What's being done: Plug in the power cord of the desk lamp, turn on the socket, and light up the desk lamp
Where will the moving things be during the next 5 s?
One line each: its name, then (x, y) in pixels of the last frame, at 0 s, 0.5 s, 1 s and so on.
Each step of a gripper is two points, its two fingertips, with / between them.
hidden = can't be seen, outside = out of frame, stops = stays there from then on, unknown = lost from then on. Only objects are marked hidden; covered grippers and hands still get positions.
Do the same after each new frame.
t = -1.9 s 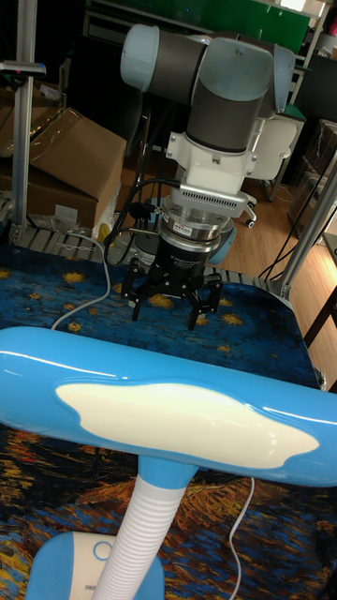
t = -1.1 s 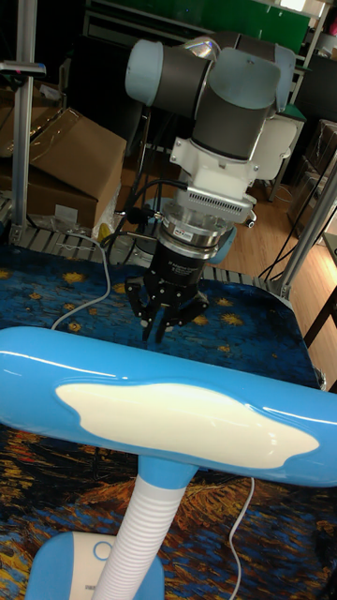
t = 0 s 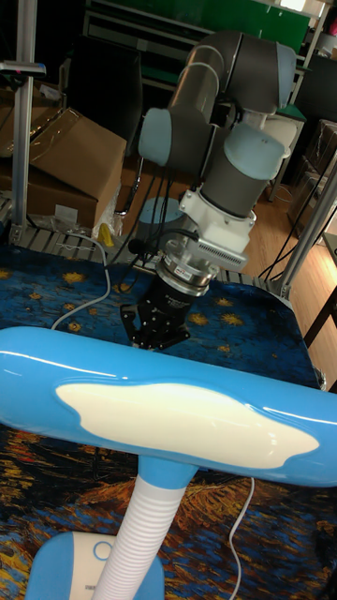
black two-finger gripper: (135, 365)/(141, 367) (134, 364)/(139, 366) (132, 363)/(137, 365) (129, 362)/(135, 365) (127, 363)/(132, 365) (124, 363)/(130, 365) (115, 361)/(138, 371) (106, 359)/(147, 376) (100, 354)/(141, 373) stops

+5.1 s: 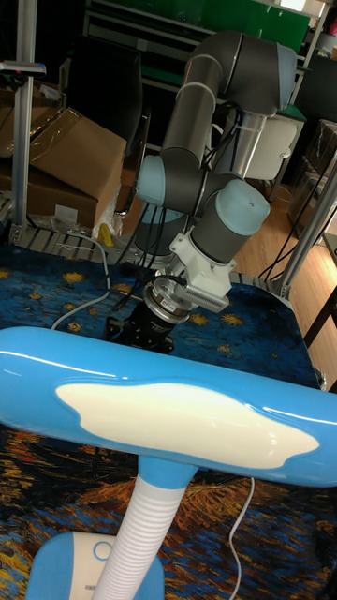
black two-finger gripper: (102, 356)/(143, 375) (101, 355)/(141, 374) (99, 354)/(140, 372) (98, 352)/(138, 371) (99, 355)/(139, 373) (100, 357)/(140, 375) (101, 360)/(141, 377) (98, 358)/(138, 375) (97, 356)/(137, 375) stops

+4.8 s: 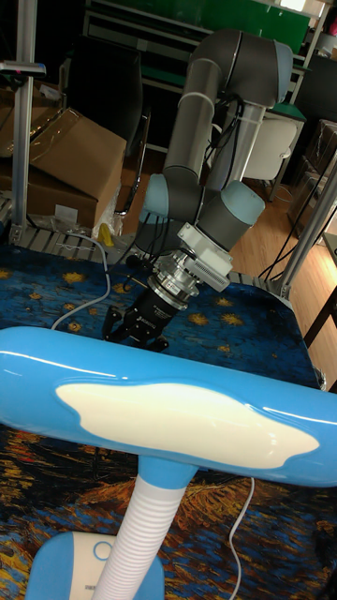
black two-finger gripper: (98, 352)/(136, 374) (97, 352)/(133, 375) (95, 352)/(131, 375) (94, 352)/(130, 375) (96, 354)/(126, 374) (99, 359)/(121, 374) (103, 364)/(116, 373) (105, 366)/(114, 372) (106, 366)/(112, 369) (107, 360)/(112, 363) (107, 354)/(113, 357)

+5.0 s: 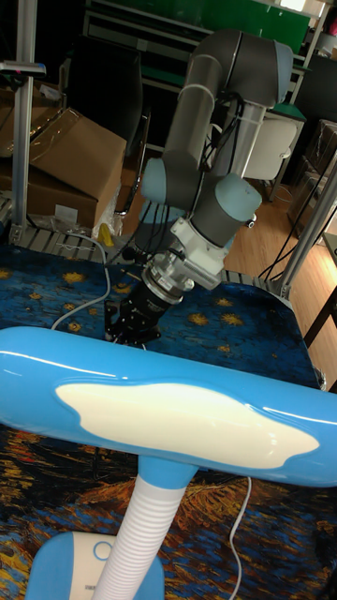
white power plug: hidden (104, 326) (117, 325) (132, 324) (123, 325) (108, 325) (101, 327) (95, 329) hidden hidden hidden
black two-finger gripper: (107, 354)/(113, 357) (101, 329)/(108, 332) (112, 324)/(120, 327) (128, 324)/(136, 326) (119, 324)/(127, 327) (103, 325)/(112, 327) (96, 327)/(104, 329) (91, 329)/(99, 331) (82, 334)/(91, 335) (73, 339)/(82, 341) (66, 344)/(75, 345)

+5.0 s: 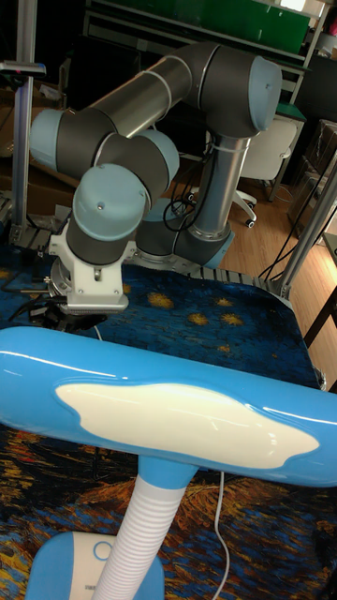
black two-finger gripper: (66, 344)/(75, 345) (66, 348)/(74, 349) (65, 351)/(73, 352) (64, 354)/(72, 355) (64, 352)/(72, 353) (67, 352)/(75, 353) (69, 352)/(78, 354) (71, 353)/(79, 355) (67, 359)/(75, 360) (66, 362)/(74, 363) (66, 362)/(75, 363)

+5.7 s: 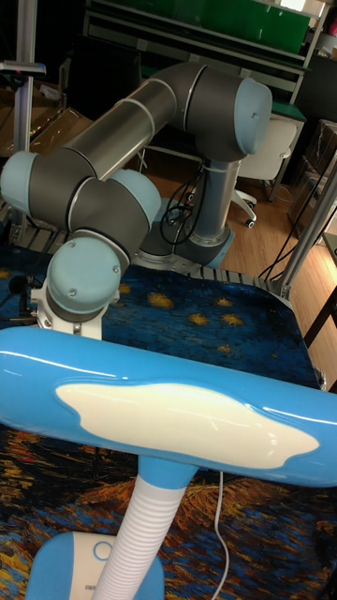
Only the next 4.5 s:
black two-finger gripper: (67, 363)/(75, 364) (66, 361)/(74, 362) (64, 360)/(75, 361) (59, 358)/(82, 359) (54, 356)/(89, 358) (51, 354)/(94, 357) (49, 354)/(93, 356) (47, 354)/(93, 356) (47, 358)/(92, 360) (46, 361)/(92, 363)

